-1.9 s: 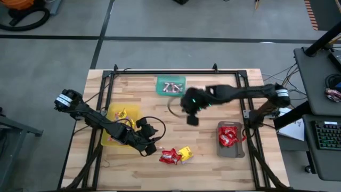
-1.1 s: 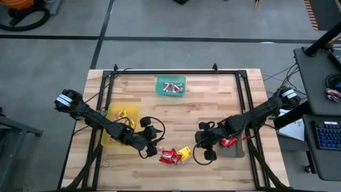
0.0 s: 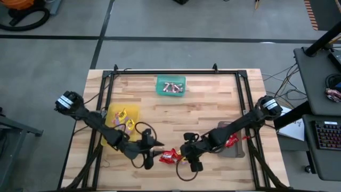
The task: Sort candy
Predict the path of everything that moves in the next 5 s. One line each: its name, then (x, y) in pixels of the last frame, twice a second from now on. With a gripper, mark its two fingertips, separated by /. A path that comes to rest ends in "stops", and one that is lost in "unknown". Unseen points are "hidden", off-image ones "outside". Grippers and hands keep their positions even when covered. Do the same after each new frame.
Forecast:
red candy packet: (168, 157) (168, 157) (168, 157) (168, 157) (168, 157) (168, 158) (165, 152) (165, 151) (183, 138) (223, 127) hidden
robot's left gripper: (164, 145)/(165, 151) (168, 151)/(168, 157) (168, 151)/(168, 158) (166, 154)/(166, 160) (165, 156)/(165, 162) (165, 155)/(165, 161) (165, 155)/(165, 161) (162, 153)/(162, 159) (157, 151)/(157, 157) stops
robot's right gripper: (184, 160)/(183, 154) (184, 162)/(183, 155) (182, 166)/(180, 159) (180, 167)/(178, 161) (172, 164)/(171, 157) (169, 163)/(168, 156) (168, 155)/(168, 153) (167, 153)/(167, 152) (185, 140)/(185, 139) (226, 126)/(226, 125) (229, 131)/(231, 128)

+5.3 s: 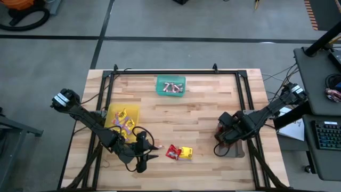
small wrapped candy roll: (160, 147) (160, 147) (160, 147) (160, 148) (161, 149) (167, 147) (168, 146) (169, 142) (166, 136) (166, 131) (166, 130)
robot's left gripper: (158, 150)/(158, 156) (158, 147)/(159, 154) (158, 148)/(159, 154) (157, 147)/(158, 150) (161, 150)/(161, 150) (167, 146)/(167, 146) (168, 145)/(168, 145) (168, 141)/(168, 144) (166, 136)/(166, 139) (162, 144)/(162, 144) (157, 146)/(157, 146)
robot's right gripper: (222, 129)/(226, 125) (203, 125)/(206, 120) (196, 127)/(199, 121) (195, 128)/(198, 122) (188, 134)/(190, 128) (173, 151)/(172, 143) (168, 148)/(168, 142) (168, 143)/(168, 142) (166, 135)/(166, 135) (170, 135)/(170, 133) (166, 133)/(167, 127)

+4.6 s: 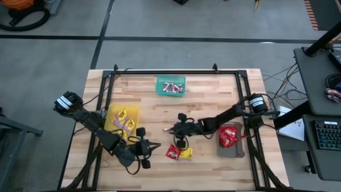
red candy packet: (173, 153) (173, 153) (173, 153) (173, 153) (173, 153) (173, 153) (173, 153) (173, 153) (172, 151) (172, 151) (167, 144)
small wrapped candy roll: (166, 130) (166, 130) (165, 129) (165, 106) (165, 88) stops
robot's left gripper: (161, 144)/(161, 144) (155, 145)/(155, 145) (149, 138)/(149, 138) (148, 137)/(148, 137) (148, 136)/(148, 136) (148, 136)/(148, 136) (148, 137)/(148, 137) (148, 137)/(148, 137) (148, 137)/(148, 137) (148, 137)/(148, 137) (149, 141)/(149, 141)
robot's right gripper: (169, 133)/(170, 131) (166, 132)/(166, 127) (166, 129)/(166, 128) (164, 110)/(164, 109) (167, 82)/(169, 79) (166, 93)/(169, 89) (178, 135)/(179, 128) (184, 153)/(183, 146) (176, 155)/(177, 148) (176, 151)/(176, 149) (172, 145)/(172, 145)

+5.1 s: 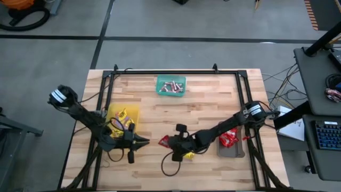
red candy packet: (166, 142) (156, 139) (155, 139) (155, 139) (149, 135) (138, 130) (130, 130) (134, 140) (145, 147) (155, 147) (162, 143)
robot's left gripper: (149, 141)/(149, 142) (151, 139)/(151, 145) (153, 136)/(153, 140) (155, 139)/(155, 139) (149, 139)/(149, 139) (139, 130)/(139, 130) (128, 129)/(128, 129) (130, 138)/(130, 138) (147, 150)/(147, 150) (152, 150)/(152, 150) (152, 149)/(152, 151)
robot's right gripper: (170, 141)/(170, 141) (160, 137)/(160, 137) (159, 137)/(159, 137) (159, 139)/(159, 138) (160, 139)/(161, 134) (161, 137)/(162, 130) (161, 136)/(162, 129) (165, 139)/(165, 132) (153, 151)/(152, 144) (155, 152)/(153, 146) (155, 152)/(155, 151)

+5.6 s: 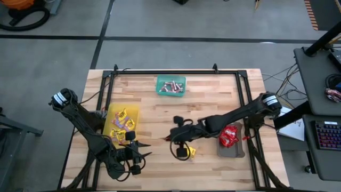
red candy packet: (171, 138) hidden hidden (234, 149) stops
yellow candy packet: (188, 154) (188, 154) (188, 154) (188, 154) hidden hidden hidden (171, 162) (166, 160) (159, 157) (149, 147)
robot's left gripper: (151, 146)/(152, 152) (151, 146)/(152, 152) (151, 146)/(152, 152) (154, 148)/(155, 154) (161, 150)/(162, 156) (159, 147)/(160, 153) (159, 148)/(160, 154) (157, 159)/(157, 165) (160, 156)/(160, 162) (159, 156)/(159, 162) (157, 155)/(157, 155)
robot's right gripper: (166, 141)/(166, 140) (209, 126)/(209, 125) (230, 140)/(231, 139) (219, 138)/(222, 132) (196, 149)/(197, 143) (188, 160)/(190, 154) (188, 154)/(189, 152) (179, 159)/(179, 159) (167, 159)/(167, 159) (163, 154)/(163, 154) (163, 153)/(162, 151)

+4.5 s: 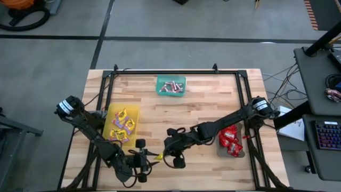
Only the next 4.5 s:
yellow candy packet: (159, 157) (149, 147) (140, 137) (127, 128) (127, 131) (127, 134) stops
robot's left gripper: (159, 156)/(159, 162) (157, 155)/(157, 155) (136, 141)/(136, 141) (125, 130)/(126, 130) (120, 124)/(122, 127) (136, 133)/(136, 134) (139, 123)/(139, 123) (129, 121)/(129, 121) (135, 124)/(135, 124) (136, 124)/(136, 124)
robot's right gripper: (163, 154)/(163, 154) (163, 153)/(162, 151) (162, 150)/(160, 142) (163, 150)/(161, 142) (164, 150)/(162, 142) (168, 147)/(166, 139) (181, 132)/(180, 124) (200, 121)/(200, 113) (216, 111)/(217, 104) (215, 109)/(217, 102)

